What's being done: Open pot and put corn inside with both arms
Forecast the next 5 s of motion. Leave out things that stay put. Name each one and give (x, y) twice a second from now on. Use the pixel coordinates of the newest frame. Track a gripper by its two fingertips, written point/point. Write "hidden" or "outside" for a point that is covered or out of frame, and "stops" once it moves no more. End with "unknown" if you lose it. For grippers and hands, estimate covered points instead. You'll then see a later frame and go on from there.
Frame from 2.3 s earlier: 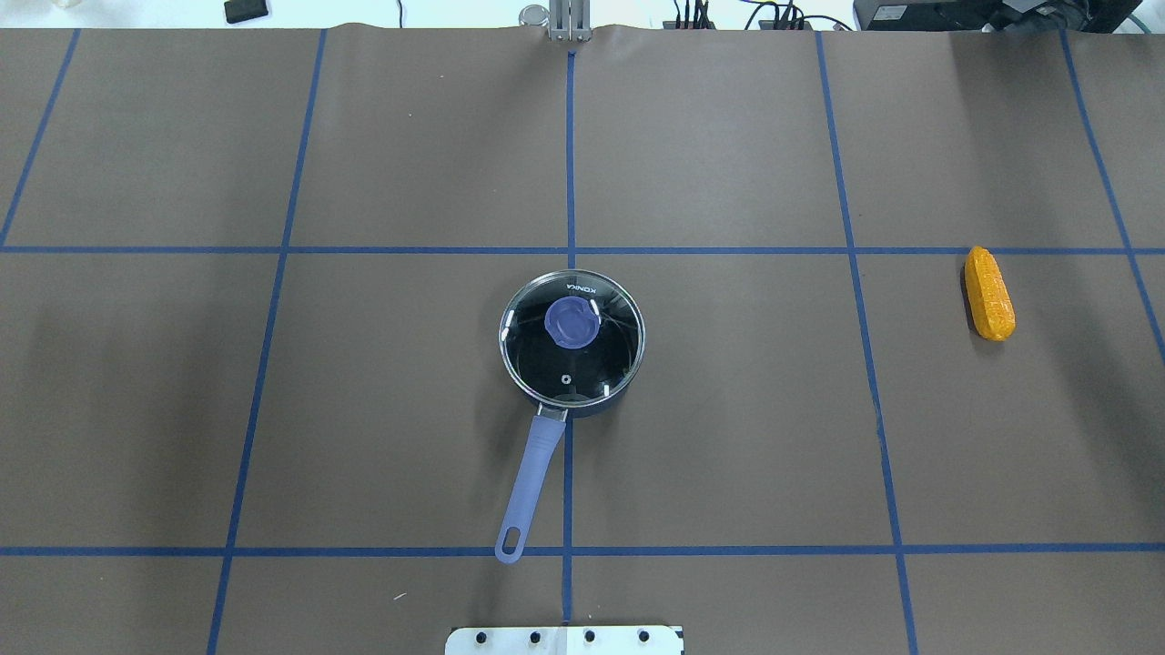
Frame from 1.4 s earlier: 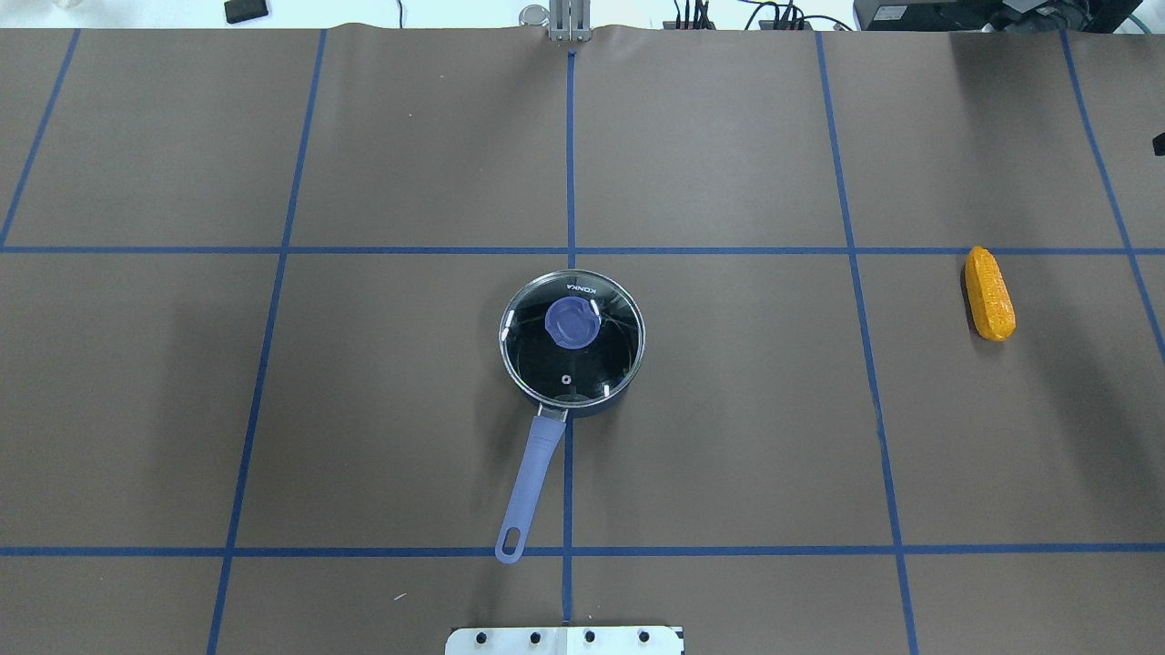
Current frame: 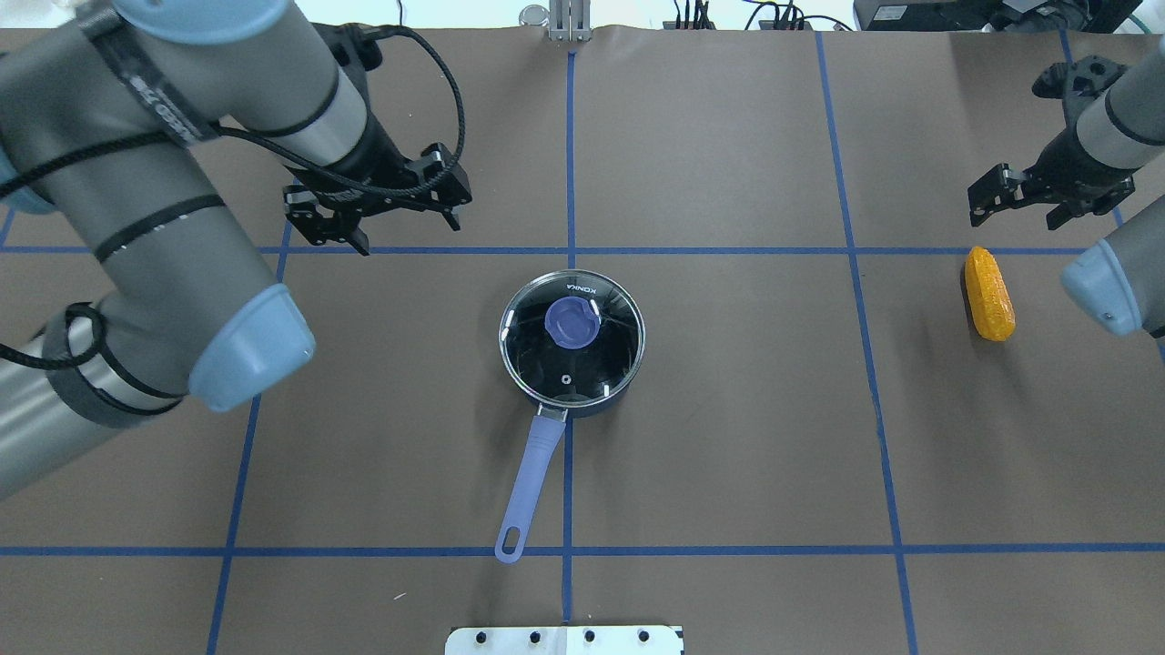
yellow corn cob: (988, 293) (988, 293) (988, 293) (988, 293) (988, 293) (980, 293) (982, 283) (990, 237) (996, 196) (997, 184) (997, 184)
robot's left gripper: (370, 244)/(452, 222) (481, 289)/(563, 268) (503, 302)/(583, 283) (523, 317)/(602, 300) (528, 325)/(606, 310) (531, 325)/(608, 309) (531, 325)/(608, 310) (540, 321)/(615, 306) (545, 319)/(616, 305) (545, 317)/(608, 305) (556, 314)/(600, 305)
robot's right gripper: (975, 221)/(1046, 223) (982, 246)/(1046, 245) (968, 248)/(1028, 247) (973, 256)/(1033, 256) (959, 285)/(1018, 282) (947, 299)/(997, 296) (959, 297)/(988, 296) (972, 242)/(1002, 242) (971, 196)/(1003, 198) stops

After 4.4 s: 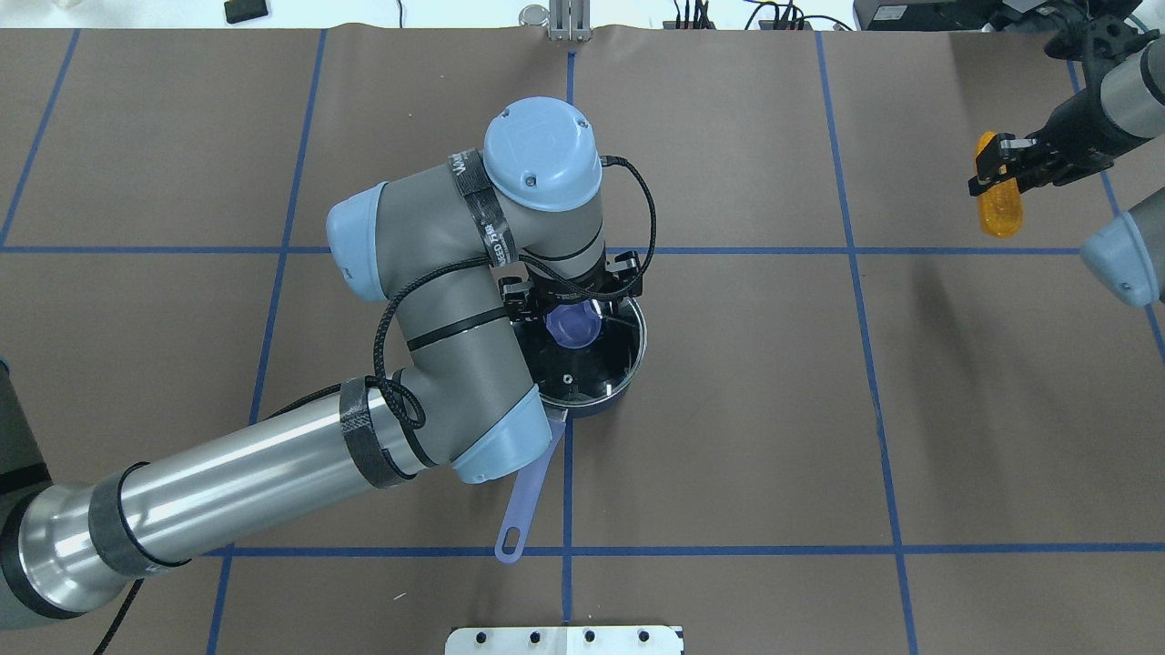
glass lid with blue knob: (572, 338) (576, 335) (570, 326) (442, 285) (276, 269) (169, 286) (141, 308) (133, 321) stops
yellow corn cob: (997, 184) (997, 184) (993, 183) (919, 179) (789, 199) (695, 242) (645, 280) (621, 294) (610, 299) (599, 319) (589, 341)
robot's left gripper: (545, 317)/(610, 305) (555, 315)/(599, 307) (551, 299)/(597, 290) (413, 252)/(461, 248) (238, 234)/(285, 240) (140, 259)/(183, 270) (114, 283)/(152, 294) (108, 292)/(145, 303) (100, 287)/(156, 304) (78, 261)/(137, 274) (71, 220)/(136, 227)
robot's right gripper: (972, 191)/(1004, 193) (972, 191)/(1004, 193) (969, 190)/(1002, 192) (903, 176)/(936, 181) (759, 194)/(794, 203) (674, 230)/(711, 241) (626, 272)/(664, 282) (605, 278)/(642, 288) (596, 281)/(634, 291) (584, 299)/(621, 308) (578, 324)/(613, 332)

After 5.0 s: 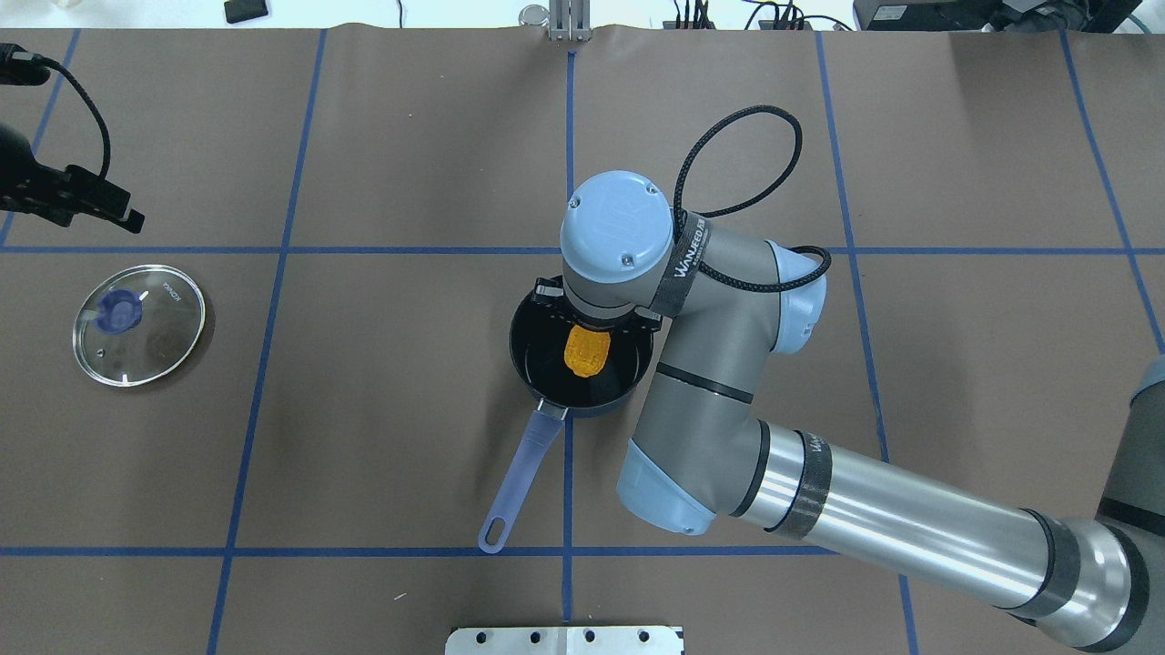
robot's left gripper: (71, 219)/(137, 225) (74, 209)/(142, 215) (46, 192)/(115, 199) outside/(23, 170) outside outside outside outside outside outside outside
robot's right gripper: (578, 325)/(612, 332) (574, 336)/(611, 343) (602, 266)/(675, 276) (790, 172)/(863, 170) (1028, 144)/(1093, 130) outside outside outside outside outside outside

